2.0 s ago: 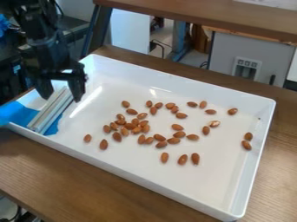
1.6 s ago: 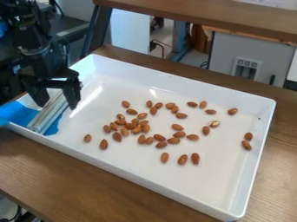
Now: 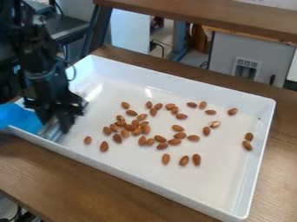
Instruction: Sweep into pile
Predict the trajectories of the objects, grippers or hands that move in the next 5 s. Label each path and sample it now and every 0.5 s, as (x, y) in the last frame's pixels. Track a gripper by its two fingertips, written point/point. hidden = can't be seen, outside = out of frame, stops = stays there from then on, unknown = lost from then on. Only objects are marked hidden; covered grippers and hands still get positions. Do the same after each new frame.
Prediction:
silver aluminum bar: (62, 117) (89, 124) (116, 125) (152, 125) (196, 124) (209, 121) (160, 108) (137, 126) (138, 141) (152, 138) (181, 128)
brown almonds: (161, 128) (161, 128) (169, 128) (185, 128) (210, 128) (222, 128) (222, 128) (222, 128) (223, 128) (224, 128) (226, 127)
black robot gripper: (48, 127)/(65, 133) (78, 134)/(95, 138) (106, 137)/(124, 138) (144, 139)/(163, 139) (189, 139)/(209, 135) (203, 137)/(222, 130) (157, 125)/(176, 116) (135, 146)/(155, 135) (140, 162)/(158, 150) (156, 157)/(172, 145) (186, 146)/(200, 134)

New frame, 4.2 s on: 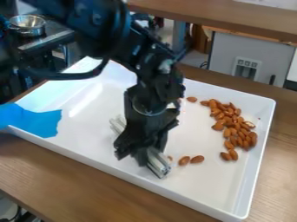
silver aluminum bar: (139, 145) (162, 134) (193, 125) (178, 101) (131, 69) (135, 87) (152, 100) (174, 109) (201, 119) (196, 123) (181, 131)
brown almonds: (223, 128) (225, 127) (227, 126) (228, 126) (227, 126) (227, 126) (228, 126) (229, 126) (232, 127) stops
black robot gripper: (142, 165)/(160, 152) (167, 153)/(182, 141) (199, 142)/(212, 130) (181, 118)/(195, 107) (129, 85)/(147, 76) (127, 101)/(146, 99) (141, 111)/(160, 113) (163, 119)/(181, 121) (190, 130)/(209, 132) (185, 136)/(206, 136) (175, 147)/(195, 141)

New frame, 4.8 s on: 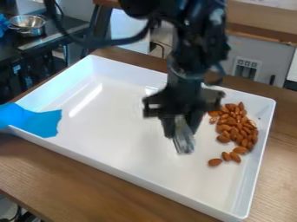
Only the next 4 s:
silver aluminum bar: (180, 123) (182, 144) (186, 149) (193, 132) (181, 120) (136, 108) (90, 96) (76, 111) (68, 121)
black robot gripper: (170, 138)/(192, 134) (182, 162)/(199, 152) (192, 168)/(205, 155) (199, 149)/(210, 137) (185, 136)/(197, 126) (134, 123)/(150, 117) (83, 109)/(103, 108) (55, 119)/(86, 119) (39, 125)/(75, 125)

